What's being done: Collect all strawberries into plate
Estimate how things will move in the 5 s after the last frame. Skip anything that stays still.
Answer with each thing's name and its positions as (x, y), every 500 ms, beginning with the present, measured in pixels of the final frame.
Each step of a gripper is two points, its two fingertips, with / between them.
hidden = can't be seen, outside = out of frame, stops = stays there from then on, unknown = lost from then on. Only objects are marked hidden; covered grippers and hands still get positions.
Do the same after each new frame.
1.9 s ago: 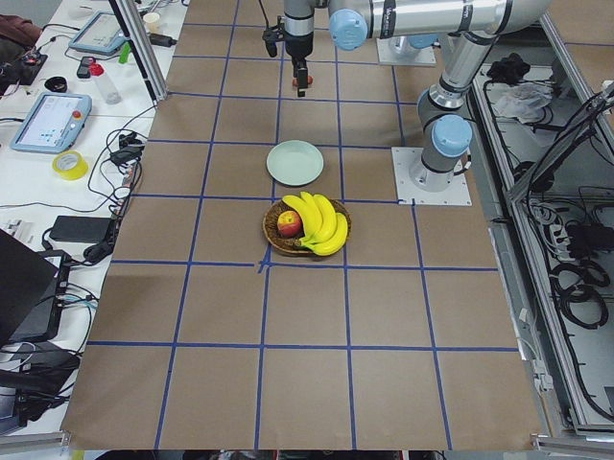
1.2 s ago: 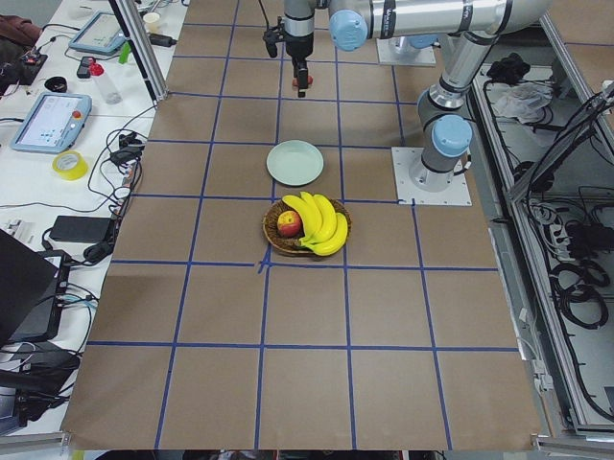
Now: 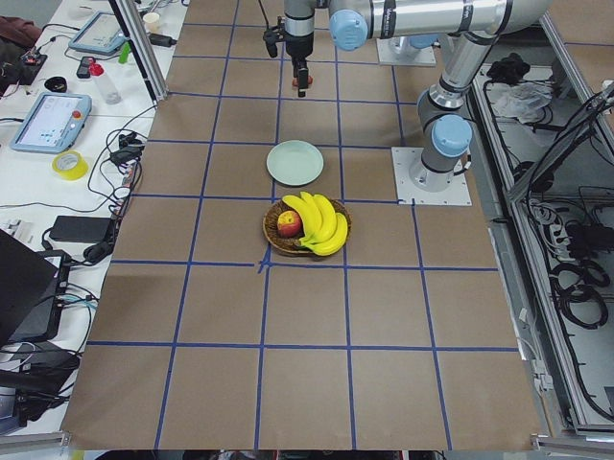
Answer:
red strawberry: (296, 82) (296, 82) (296, 82) (296, 82) (296, 83) (293, 86) (296, 98) (298, 108) (300, 115) stops
robot's left gripper: (302, 98)/(297, 80) (303, 99)/(298, 81) (302, 98)/(297, 80) (302, 97)/(297, 78) (302, 97)/(297, 78) (303, 96)/(297, 78) (303, 96)/(298, 77) (303, 94)/(298, 76) (300, 95)/(295, 76) (291, 103)/(288, 82) (287, 108)/(285, 88)
robot's right gripper: outside (283, 44)/(283, 32) (301, 77)/(300, 66) (300, 89)/(301, 77) (298, 90)/(298, 83) (294, 89)/(294, 85) (299, 106)/(299, 102) (303, 118)/(303, 113) (298, 97)/(299, 83) (307, 86)/(308, 72) (308, 88)/(310, 77)

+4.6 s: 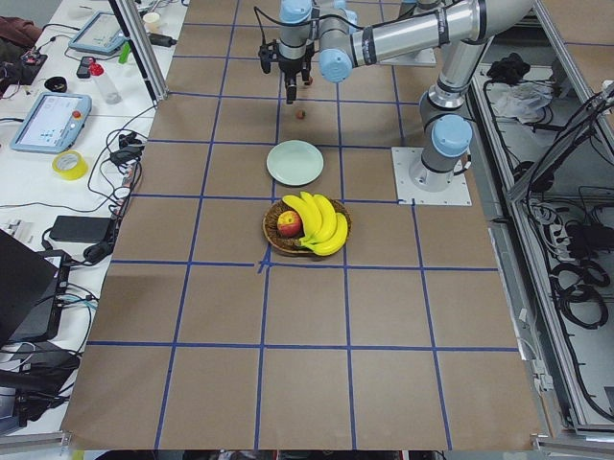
red strawberry: (309, 80) (309, 83) (309, 86) (309, 95) (310, 106) (311, 109) (312, 107) hidden hidden hidden hidden
robot's left gripper: (290, 105)/(287, 84) (286, 107)/(285, 87) (288, 99)/(286, 80) (289, 101)/(287, 82) (293, 105)/(291, 86) (294, 105)/(292, 86) (295, 108)/(295, 88) (302, 116)/(304, 97) (306, 121)/(308, 102) (302, 123)/(304, 107) (300, 117)/(301, 110)
robot's right gripper: (307, 86)/(309, 72) (308, 88)/(310, 78) (309, 88)/(310, 84) (309, 104)/(310, 102) (309, 108)/(310, 103) (297, 74)/(299, 64) (295, 51)/(298, 37) (297, 57)/(299, 44) (300, 56)/(301, 45) (300, 53)/(300, 48) (300, 60)/(300, 56)

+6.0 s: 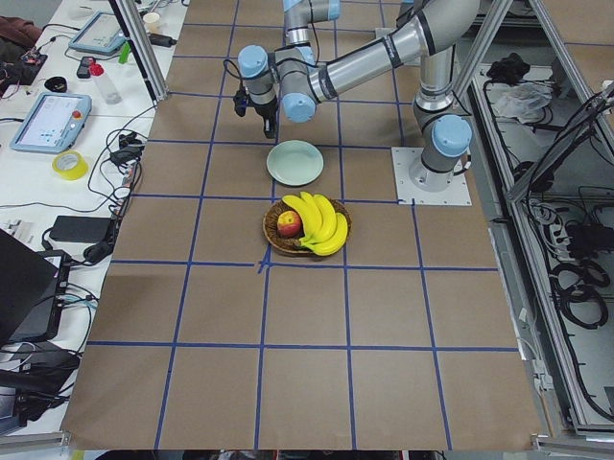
red strawberry: (271, 133) (285, 152) (302, 151) stops
red strawberry: hidden hidden hidden (295, 115) (295, 115) (295, 115) (291, 116) (283, 117) (276, 118) (282, 132) (289, 146)
robot's left gripper: (275, 137)/(275, 129) (291, 158)/(291, 150) (291, 160)/(291, 140) (290, 129)/(289, 110) (293, 111)/(286, 92) (306, 121)/(297, 105) (301, 120)/(296, 111) (293, 114)/(290, 109) (281, 123)/(278, 118) (287, 150)/(285, 145) (295, 163)/(292, 153)
robot's right gripper: (308, 99)/(307, 99) (309, 106)/(308, 105) (305, 88)/(305, 83) (295, 30)/(298, 21) outside outside outside stops

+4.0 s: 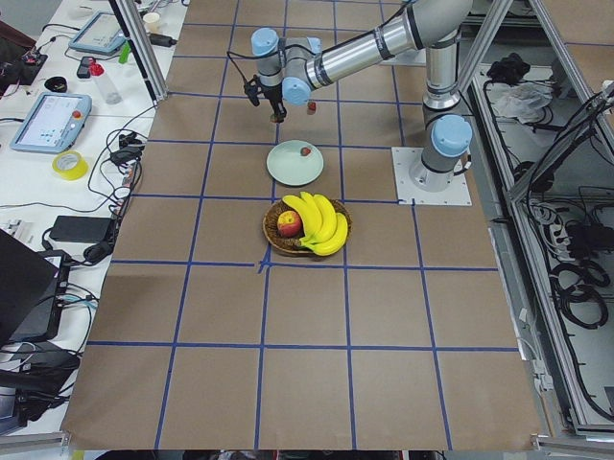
red strawberry: (312, 106) hidden hidden hidden hidden (312, 106) (312, 106) (311, 107) (296, 109) (280, 112) (281, 138)
red strawberry: (275, 118) (282, 132) (289, 146) (293, 153) stops
robot's left gripper: (281, 124)/(278, 119) (288, 151)/(286, 146) (296, 163)/(292, 152) (292, 135)/(290, 118) (303, 105)/(304, 90) (311, 105)/(317, 90) (310, 113)/(319, 99) (309, 112)/(315, 103) (304, 105)/(307, 100) (280, 115)/(283, 109) (273, 151)/(275, 144)

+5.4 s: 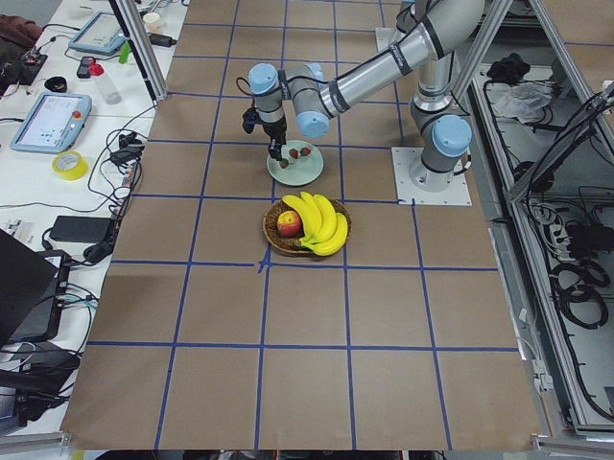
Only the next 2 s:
red strawberry: (284, 163) (289, 162) (294, 161) stops
robot's left gripper: (281, 160)/(284, 147) (277, 144)/(279, 124) (283, 103)/(284, 84) (291, 76)/(293, 57) (294, 65)/(297, 46)

